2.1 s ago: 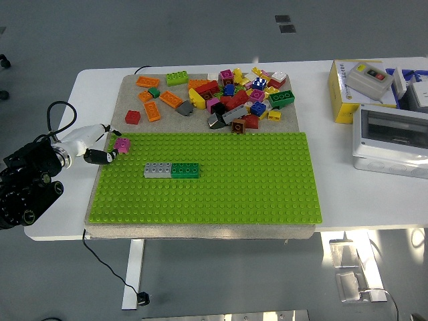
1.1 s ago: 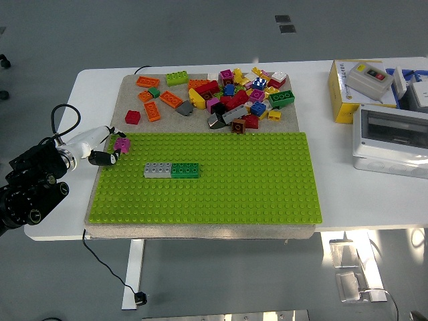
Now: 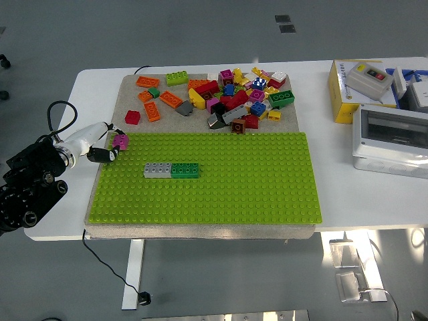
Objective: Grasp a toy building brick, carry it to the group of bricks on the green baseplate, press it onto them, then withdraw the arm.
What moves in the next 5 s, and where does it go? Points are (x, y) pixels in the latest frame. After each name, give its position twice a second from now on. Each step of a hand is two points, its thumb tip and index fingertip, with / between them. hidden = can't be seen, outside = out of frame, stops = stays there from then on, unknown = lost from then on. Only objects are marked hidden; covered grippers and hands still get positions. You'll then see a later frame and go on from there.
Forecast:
pink square toy brick: (120, 142) (139, 132) (173, 145) (185, 152) (187, 150) (184, 156) (188, 160) (190, 164) stops
white and black robot hand: (118, 146)/(124, 134) (137, 137)/(142, 123) (171, 149)/(176, 136) (185, 158)/(186, 144) (187, 156)/(187, 142) (185, 162)/(183, 147) (188, 167)/(188, 152) (189, 171)/(190, 156) stops

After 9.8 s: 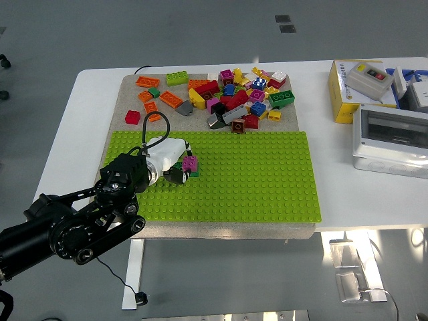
white and black robot hand: (189, 171)/(191, 156) (189, 169)/(191, 154) (188, 168)/(191, 153) (187, 168)/(191, 154) (187, 168)/(191, 153) (189, 168)/(191, 153) (189, 168)/(191, 153) (189, 167)/(191, 152) (188, 165)/(192, 151) (188, 164)/(192, 150) (189, 161)/(192, 148)

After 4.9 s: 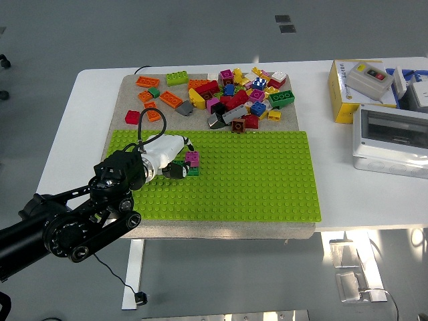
white and black robot hand: (189, 162)/(193, 150) (187, 156)/(189, 142) (194, 157)/(195, 149) (192, 160)/(193, 152) (190, 162)/(190, 155) (190, 163)/(190, 156) (190, 164)/(190, 159) (190, 166)/(190, 160) (188, 167)/(189, 161) (191, 170)/(191, 163) (189, 160)/(189, 153)

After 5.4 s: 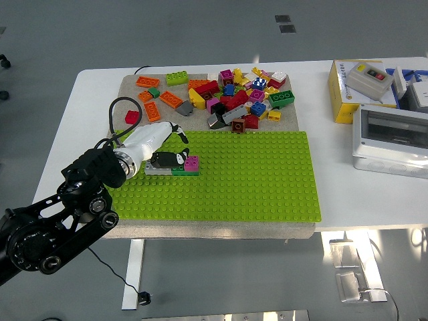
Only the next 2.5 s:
white and black robot hand: (187, 149)/(187, 142) (197, 127)/(198, 120) (191, 124)/(194, 117) (172, 132)/(175, 127) (147, 140)/(151, 136) (137, 140)/(141, 136)

